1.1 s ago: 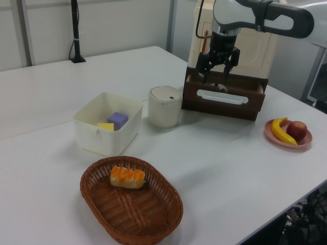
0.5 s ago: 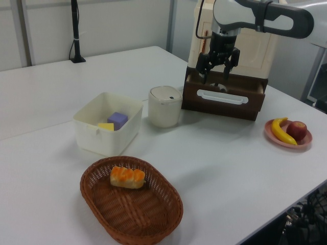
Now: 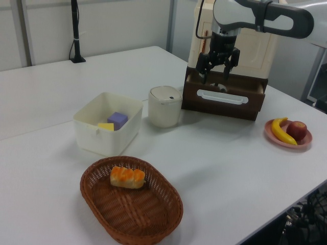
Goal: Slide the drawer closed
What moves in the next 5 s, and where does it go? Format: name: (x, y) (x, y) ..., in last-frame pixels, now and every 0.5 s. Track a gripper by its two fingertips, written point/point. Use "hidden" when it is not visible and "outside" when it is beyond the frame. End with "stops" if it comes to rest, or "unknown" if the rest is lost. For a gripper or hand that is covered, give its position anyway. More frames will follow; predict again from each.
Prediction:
brown drawer with white handle: (224, 93) (224, 93) (224, 93) (224, 93) (224, 93) (224, 93) (225, 92) (225, 90) (225, 87) (226, 86) (226, 85)
gripper: (224, 78)/(204, 83) (215, 84)/(207, 85) (211, 85)/(211, 85) (206, 99)/(206, 99) (209, 104)/(209, 104) (213, 105)/(213, 105) (215, 102)/(214, 102) (217, 99)/(217, 99) (220, 96)/(220, 96) (222, 93)/(222, 93) (225, 92)/(225, 92)

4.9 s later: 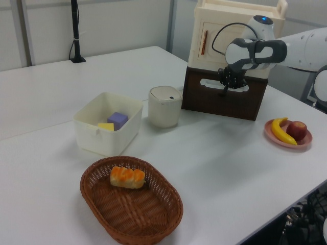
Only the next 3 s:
gripper: (225, 92)/(224, 92) (226, 92)/(226, 91) (228, 91)/(227, 91) (214, 96)/(214, 96) (186, 103)/(186, 103) (210, 89)/(197, 92) (219, 79)/(200, 85)

